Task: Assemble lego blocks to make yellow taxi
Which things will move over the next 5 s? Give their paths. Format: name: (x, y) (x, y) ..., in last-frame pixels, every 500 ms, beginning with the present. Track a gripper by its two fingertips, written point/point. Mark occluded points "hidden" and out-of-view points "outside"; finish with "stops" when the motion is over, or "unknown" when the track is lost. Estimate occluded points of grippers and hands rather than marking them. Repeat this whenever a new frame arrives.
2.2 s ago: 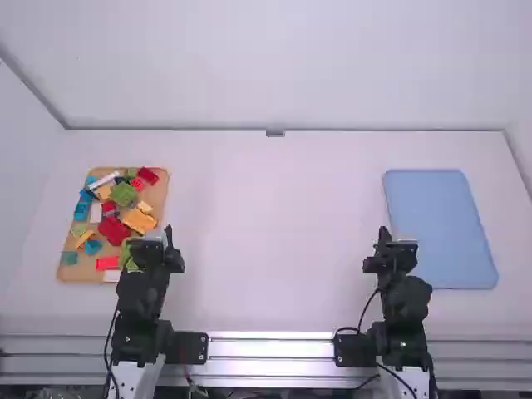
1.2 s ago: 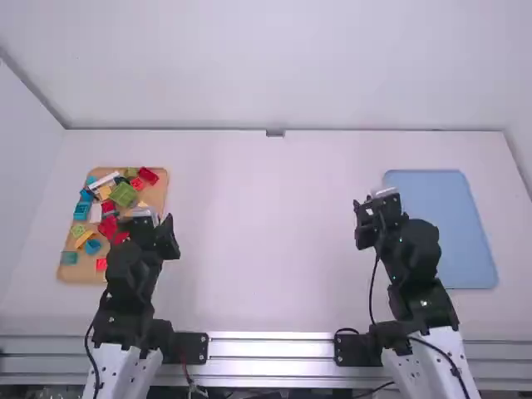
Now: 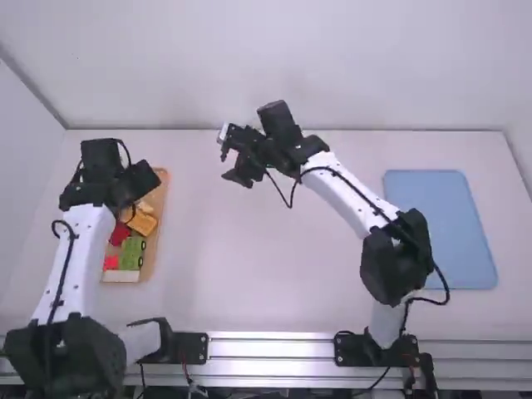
yellow lego car base with wheels: (139, 221) (139, 221) (139, 221) (139, 221) (139, 221) (139, 221) (139, 221) hidden hidden (224, 192) (266, 228)
robot's left gripper: (123, 196)/(152, 176) (134, 212)/(163, 191) (136, 224)/(157, 206) (139, 228)/(157, 211) (134, 228)/(150, 210) (138, 232)/(154, 214) (140, 234)/(156, 218) (139, 229)/(151, 215) (135, 209)/(151, 198) (213, 206)/(229, 213) (254, 225)/(260, 241)
robot's right gripper: (223, 176)/(232, 144) (218, 198)/(226, 166) (226, 194)/(236, 164) (230, 191)/(240, 161) (234, 188)/(245, 159) (233, 190)/(244, 160) (233, 190)/(244, 161) (234, 190)/(244, 161) (250, 186)/(263, 159) (271, 195)/(291, 165) (300, 211)/(328, 182)

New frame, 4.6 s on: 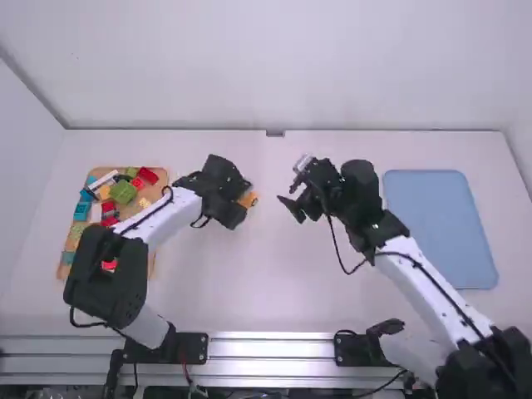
yellow lego car base with wheels: (242, 199) (272, 235) stops
robot's left gripper: (227, 208)/(241, 218) (257, 229)/(260, 246) (264, 222)/(261, 253) (237, 188)/(253, 215) (154, 184)/(184, 176) (107, 224)/(129, 197) (86, 256)/(98, 223) (81, 246)/(93, 216) (108, 207)/(132, 180) (125, 205)/(147, 187) (142, 211)/(154, 200)
robot's right gripper: (279, 196)/(302, 166) (300, 212)/(329, 182) (294, 207)/(320, 178) (286, 194)/(310, 167) (251, 188)/(269, 158) (221, 190)/(232, 158) (197, 195)/(204, 159) (190, 200)/(193, 163) (190, 200)/(193, 163) (191, 195)/(198, 160) (193, 193)/(201, 158)

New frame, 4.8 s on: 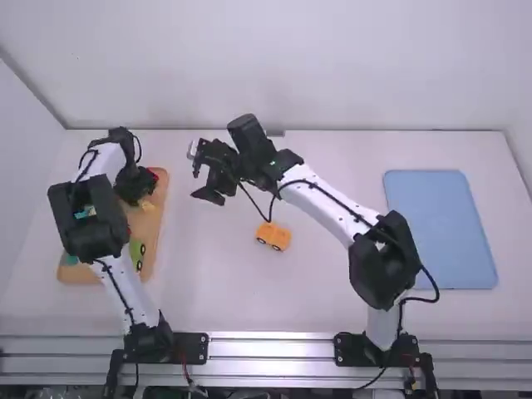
small yellow lego brick: (146, 204) (147, 205) (147, 205) hidden hidden (238, 176) (251, 171) (253, 171) (257, 171) (261, 172) (264, 174)
robot's left gripper: (138, 205)/(149, 195) (147, 214)/(156, 206) (148, 213)/(152, 209) (159, 165)/(165, 163) (214, 174)/(220, 177) (240, 181)/(245, 185) (251, 176)/(256, 180) (253, 175)/(258, 178) (253, 177)/(258, 180) (233, 177)/(261, 182) (230, 173)/(251, 183)
robot's right gripper: (192, 194)/(200, 159) (193, 193)/(201, 159) (193, 192)/(202, 158) (210, 176)/(220, 148) (235, 179)/(240, 155) (244, 183)/(254, 161) (246, 178)/(252, 168) (250, 172)/(254, 167) (246, 172)/(251, 168) (252, 172)/(256, 168) (258, 168)/(262, 163)

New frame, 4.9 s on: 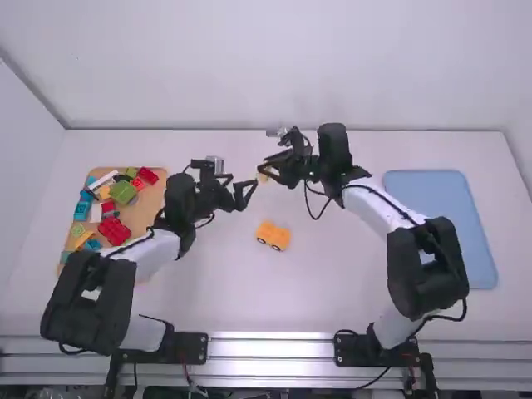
small yellow lego brick: (264, 173) (260, 178) (257, 182) (253, 187) (250, 188) (247, 189) (247, 197) (250, 214) (242, 232) (238, 236) (238, 236)
robot's left gripper: (234, 176)/(257, 182) (247, 180)/(253, 205) (250, 184)/(251, 215) (250, 186)/(251, 217) (250, 187)/(251, 211) (251, 192)/(252, 201) (248, 195)/(251, 202) (247, 216)/(252, 223) (235, 231)/(235, 240) (236, 234)/(234, 244) (241, 224)/(237, 253)
robot's right gripper: (259, 167)/(263, 162) (254, 179)/(255, 173) (253, 184)/(253, 177) (246, 187)/(246, 180) (242, 191)/(242, 183) (242, 192)/(241, 184) (243, 191)/(250, 164) (272, 174)/(303, 160) (292, 166)/(328, 162) (306, 171)/(342, 169) (310, 174)/(344, 170)

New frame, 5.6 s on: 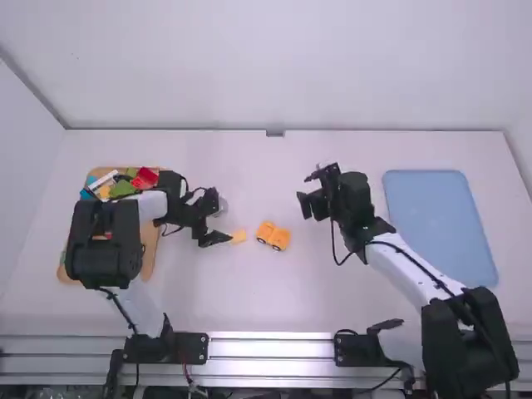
robot's left gripper: (228, 210)/(231, 238) (228, 214)/(236, 238) (231, 213)/(237, 238) (233, 217)/(235, 247) (231, 216)/(239, 244) (231, 215)/(241, 242) (233, 216)/(242, 243) (233, 216)/(242, 243) (234, 221)/(243, 248) stops
robot's right gripper: (297, 192)/(328, 178) (299, 192)/(330, 178) (294, 195)/(323, 178) (282, 206)/(307, 181) (278, 227)/(295, 202) (274, 240)/(287, 212) (278, 246)/(291, 219) (283, 252)/(297, 222) (274, 252)/(288, 225) (270, 246)/(279, 224) (274, 245)/(278, 230)

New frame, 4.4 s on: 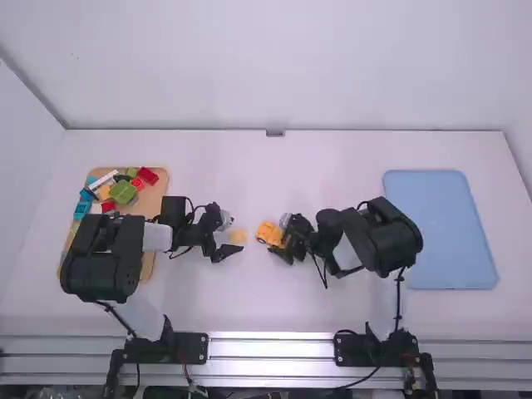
yellow lego car base with wheels: (273, 236) (280, 237) (287, 238) (287, 236) (289, 240) stops
small yellow lego brick: (238, 236) (238, 236) (238, 236) (238, 236) (238, 236) (238, 236) (238, 236) (238, 236) (241, 236) (250, 236) (259, 238)
robot's left gripper: (234, 221)/(243, 248) (234, 222)/(243, 249) (235, 223)/(243, 251) (235, 223)/(243, 250) (240, 226)/(247, 255) (235, 224)/(244, 253) (235, 225)/(244, 252) (238, 232)/(241, 246) (241, 233)/(243, 241) (253, 234)/(254, 242) (265, 232)/(265, 241)
robot's right gripper: (269, 247)/(280, 221) (272, 245)/(277, 230) (287, 248)/(291, 231) (288, 245)/(291, 230) (292, 252)/(291, 235) (292, 257)/(292, 227) stops

